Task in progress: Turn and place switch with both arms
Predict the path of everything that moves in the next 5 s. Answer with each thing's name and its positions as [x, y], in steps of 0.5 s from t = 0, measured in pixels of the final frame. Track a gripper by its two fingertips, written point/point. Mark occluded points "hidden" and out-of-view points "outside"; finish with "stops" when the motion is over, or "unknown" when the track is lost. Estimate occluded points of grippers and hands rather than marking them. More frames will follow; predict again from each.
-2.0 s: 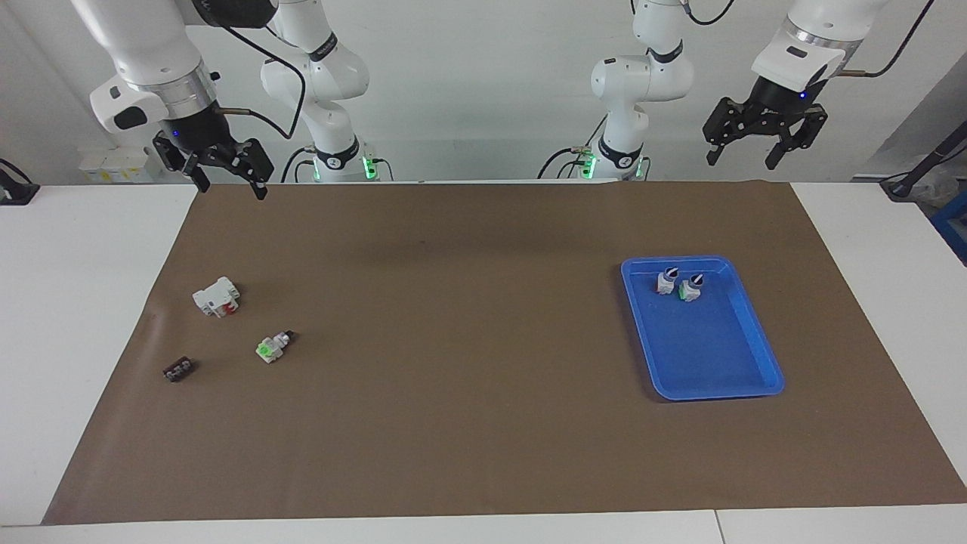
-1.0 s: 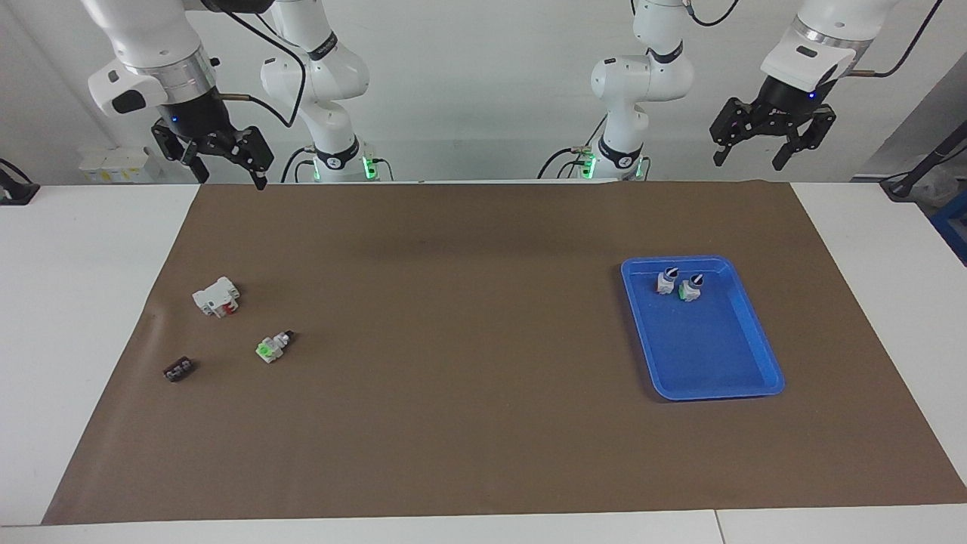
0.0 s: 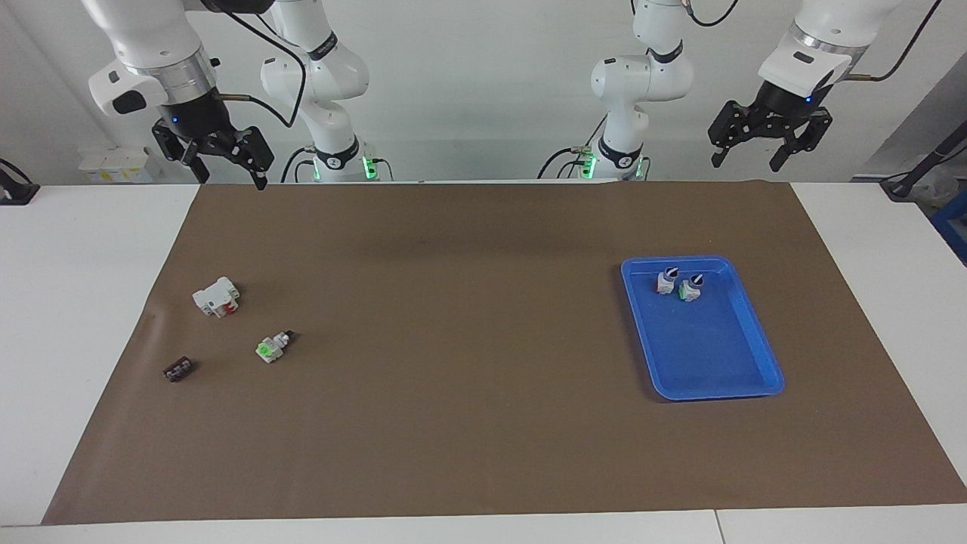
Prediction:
green and white rotary switch: [273, 346] [273, 346] [273, 346] [273, 346] [273, 346] [273, 346] [280, 340] [306, 319] [386, 271] [474, 229] [515, 205]
robot's left gripper: [718, 165]/[772, 168] [718, 165]/[772, 168] [718, 165]/[772, 168] [717, 164]/[772, 168] [715, 164]/[769, 167] [713, 163]/[766, 166] [713, 159]/[767, 166] [710, 165]/[749, 170] [662, 173]/[691, 183] [607, 162]/[625, 177] [561, 163]/[577, 180]
robot's right gripper: [207, 180]/[261, 186] [205, 192]/[257, 200] [208, 235]/[255, 248] [228, 310]/[268, 327] [251, 337]/[279, 360] [259, 347]/[285, 369] [266, 345]/[277, 356] [294, 324]/[298, 339] [391, 270]/[391, 290] [478, 221]/[477, 243] [521, 203]/[523, 223]

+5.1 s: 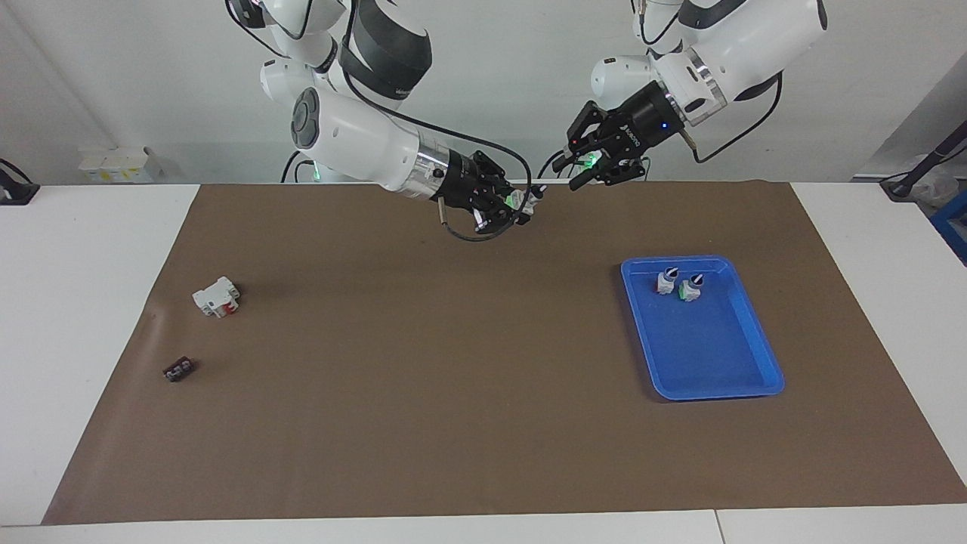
green and white rotary switch: [523, 199] [524, 196] [524, 196] [520, 194] [513, 192] [510, 194] [509, 195] [509, 195] [506, 185] [509, 197] [556, 240]
robot's left gripper: [554, 170]/[570, 187] [537, 176]/[552, 192] [539, 179]/[544, 184] [538, 179]/[541, 181] [529, 178]/[531, 177] [526, 180]/[527, 177] [526, 182]/[525, 178] [526, 182]/[525, 178] [514, 175]/[514, 172] [521, 185]/[521, 181] [567, 227]/[567, 224]
robot's right gripper: [523, 200]/[526, 219] [523, 197]/[528, 215] [522, 196]/[527, 214] [521, 195]/[526, 214] [515, 193]/[520, 211] [512, 194]/[516, 213] [511, 195]/[515, 213] [511, 195]/[515, 213] [513, 184]/[521, 214] [495, 173]/[509, 211] [437, 176]/[462, 202]

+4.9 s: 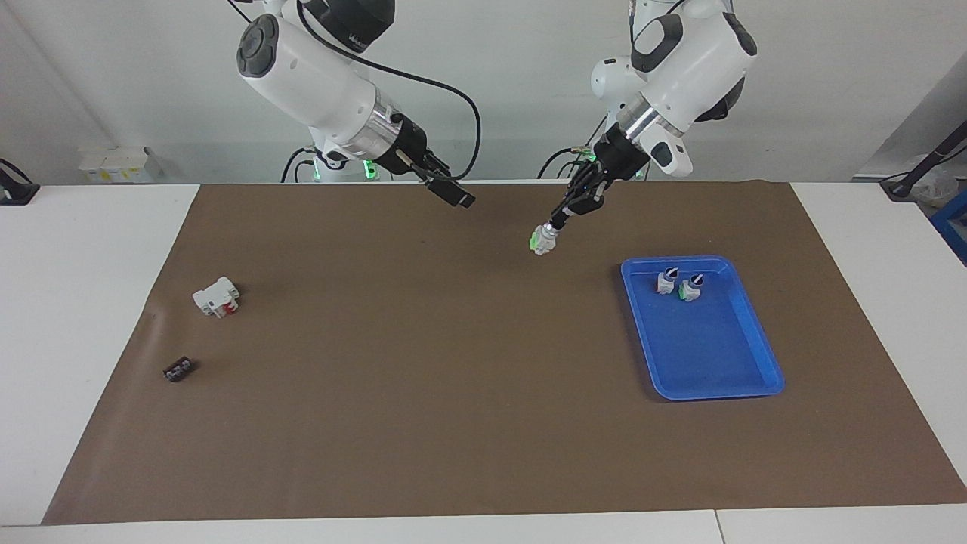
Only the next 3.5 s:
green and white rotary switch: [545, 236] [619, 265] [657, 284] [656, 299] stops
robot's left gripper: [557, 222]/[557, 219] [626, 250]/[627, 248] [664, 275]/[666, 273] [662, 286]/[665, 285] [659, 285]/[676, 283] [681, 253]/[727, 258] [717, 198]/[773, 204] [712, 176]/[769, 184]
robot's right gripper: [445, 173]/[469, 201] [365, 208]/[402, 227] [281, 228]/[331, 235] [218, 212]/[271, 218] [229, 200]/[282, 205] [216, 195]/[271, 198] stops

